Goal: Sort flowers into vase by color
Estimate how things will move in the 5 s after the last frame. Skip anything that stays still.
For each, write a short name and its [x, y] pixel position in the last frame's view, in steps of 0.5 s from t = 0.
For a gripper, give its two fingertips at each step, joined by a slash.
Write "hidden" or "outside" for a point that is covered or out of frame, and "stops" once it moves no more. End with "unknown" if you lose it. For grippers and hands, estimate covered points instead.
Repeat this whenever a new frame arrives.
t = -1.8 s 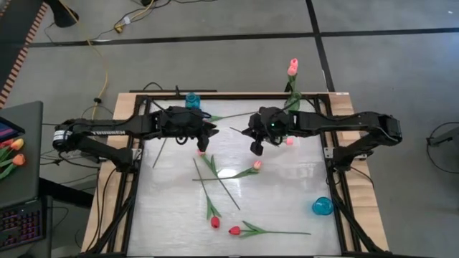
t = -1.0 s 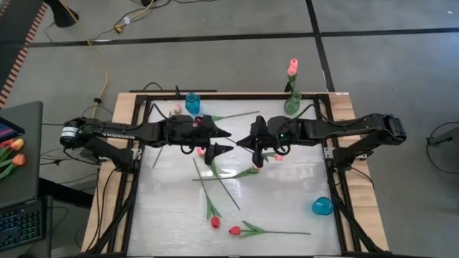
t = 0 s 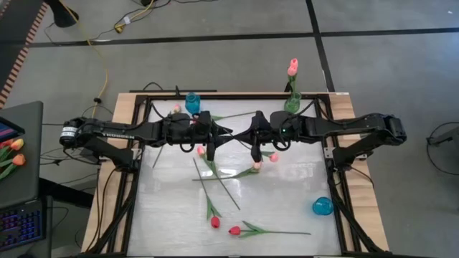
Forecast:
pink tulip: [255, 149] [254, 146] [251, 146] [246, 147] [244, 158] [242, 164] [242, 165] [241, 167] [240, 169] [249, 156] [288, 99]
robot's left gripper: [233, 131]/[234, 136] [233, 131]/[233, 131] [233, 131]/[233, 131] [222, 123]/[222, 123] [221, 123]/[221, 123] [219, 122]/[219, 122] [219, 122]/[219, 122] [220, 120]/[220, 120] [220, 121]/[220, 121] [210, 115]/[213, 116] [215, 114]/[217, 117]
robot's right gripper: [235, 137]/[235, 136] [235, 137]/[235, 135] [234, 141]/[235, 133] [236, 145]/[234, 131] [238, 142]/[232, 136] [231, 145]/[226, 142] [230, 150]/[226, 148] [229, 151]/[228, 150] [229, 151]/[228, 151] [236, 133]/[236, 133] [279, 86]/[279, 85]

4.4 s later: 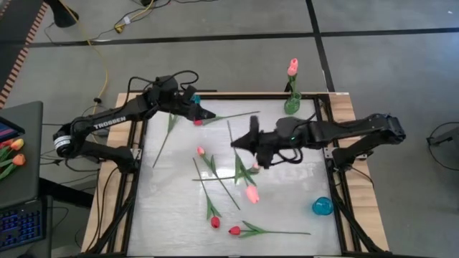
pink tulip: [241, 168] [280, 111] [310, 74] [309, 72] [308, 73] [307, 73] [306, 74] [302, 74] [304, 77] [306, 84] [304, 90]
robot's right gripper: [232, 143]/[232, 143] [270, 93]/[270, 92] [302, 77]/[302, 77] [306, 77]/[306, 77] [303, 78]/[303, 78] [305, 76]/[305, 76] [304, 79]/[304, 79] [299, 80]/[300, 80] [301, 84]/[301, 84] [300, 89]/[301, 89] [299, 91]/[303, 90]

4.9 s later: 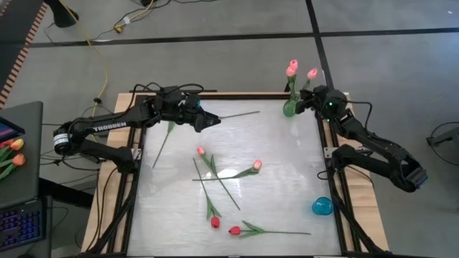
pink tulip: [303, 90] [308, 92] [313, 95] stops
robot's left gripper: [218, 117]/[221, 121] [218, 118]/[221, 122] [218, 119]/[221, 123] [220, 125]/[220, 131] [218, 141]/[218, 149] [218, 147]/[220, 157] [221, 168]/[224, 177] [231, 177]/[232, 188] [233, 168]/[234, 178] [234, 173]/[234, 183] [230, 173]/[232, 182]
robot's right gripper: [299, 90]/[302, 89] [298, 92]/[305, 89] [300, 101]/[309, 96] [296, 118]/[304, 113] [285, 132]/[291, 127] [275, 155]/[278, 146] [268, 179]/[267, 168] [264, 186]/[264, 175] [266, 186]/[268, 177] [270, 187]/[272, 178] [272, 186]/[273, 178]

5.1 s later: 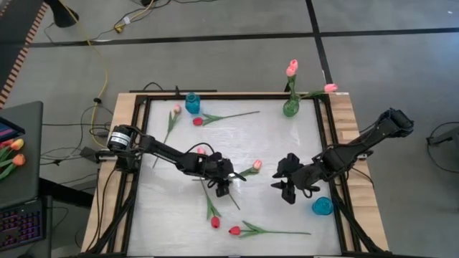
peach tulip: [236, 175] [236, 175] [242, 168] [251, 149] [253, 128] [238, 103] [234, 92] [225, 110] [231, 119] [233, 122] [234, 122]
coral pink tulip: [214, 173] [214, 173] [215, 166] [212, 159] [209, 167] [211, 179] stops
robot's left gripper: [229, 171]/[231, 181] [226, 177]/[227, 180] [239, 170]/[239, 170] [246, 161]/[246, 161] [248, 145]/[248, 145] [233, 124]/[233, 124] [233, 109]/[233, 109] [225, 129]/[225, 129] [229, 136]/[229, 136] stops
robot's right gripper: [272, 186]/[273, 178] [273, 187]/[274, 179] [272, 187]/[274, 179] [272, 187]/[274, 179] [272, 187]/[274, 179] [272, 187]/[274, 179] [267, 184]/[269, 175] [243, 149]/[245, 142] [228, 155]/[228, 147] [225, 154]/[226, 146] [225, 148]/[226, 140]

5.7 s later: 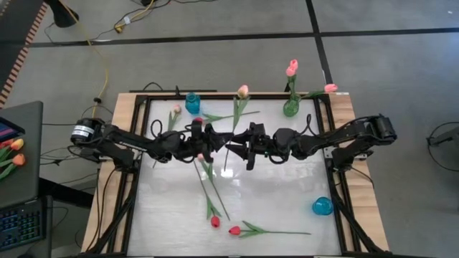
peach tulip: [236, 120] [235, 118] [240, 123] [239, 127] [238, 131] [236, 132] [226, 111] [204, 76] [187, 58] [183, 57] [181, 66]
robot's left gripper: [234, 135]/[234, 135] [234, 133]/[234, 133] [236, 140]/[236, 140] [238, 147]/[238, 150] [238, 149]/[238, 150] [238, 148]/[238, 148] [236, 134]/[236, 134] [207, 87]/[207, 87] [190, 72]/[190, 72] [187, 70]/[187, 70] [185, 77]/[185, 77]
robot's right gripper: [225, 146]/[226, 139] [225, 147]/[226, 142] [226, 150]/[226, 149] [232, 164]/[232, 163] [233, 163]/[233, 163] [233, 166]/[233, 163] [236, 162]/[238, 150] [236, 138]/[240, 126] [238, 121]/[243, 111] [239, 117]/[245, 107] [239, 118]/[244, 107]

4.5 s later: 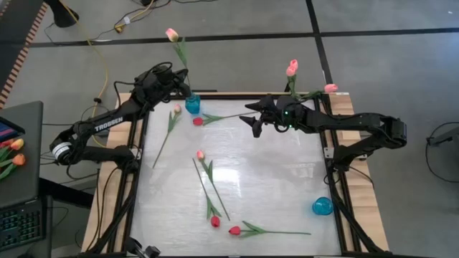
peach tulip: [183, 57] [181, 66] [184, 74] [188, 76] stops
robot's left gripper: [187, 70]/[187, 70] [185, 77]/[185, 77] [192, 85]/[192, 85] [195, 89]/[195, 89] [191, 88]/[193, 90] [192, 95]/[196, 97] [188, 98]/[191, 101] [173, 124]/[177, 126] [164, 135]/[169, 136] stops
robot's right gripper: [239, 117]/[245, 107] [239, 118]/[244, 107] [239, 118]/[244, 107] [239, 118]/[244, 108] [239, 118]/[244, 108] [239, 118]/[244, 108] [239, 119]/[244, 108] [239, 120]/[244, 109] [238, 123]/[243, 111] [238, 123]/[242, 111] [238, 127]/[242, 115]

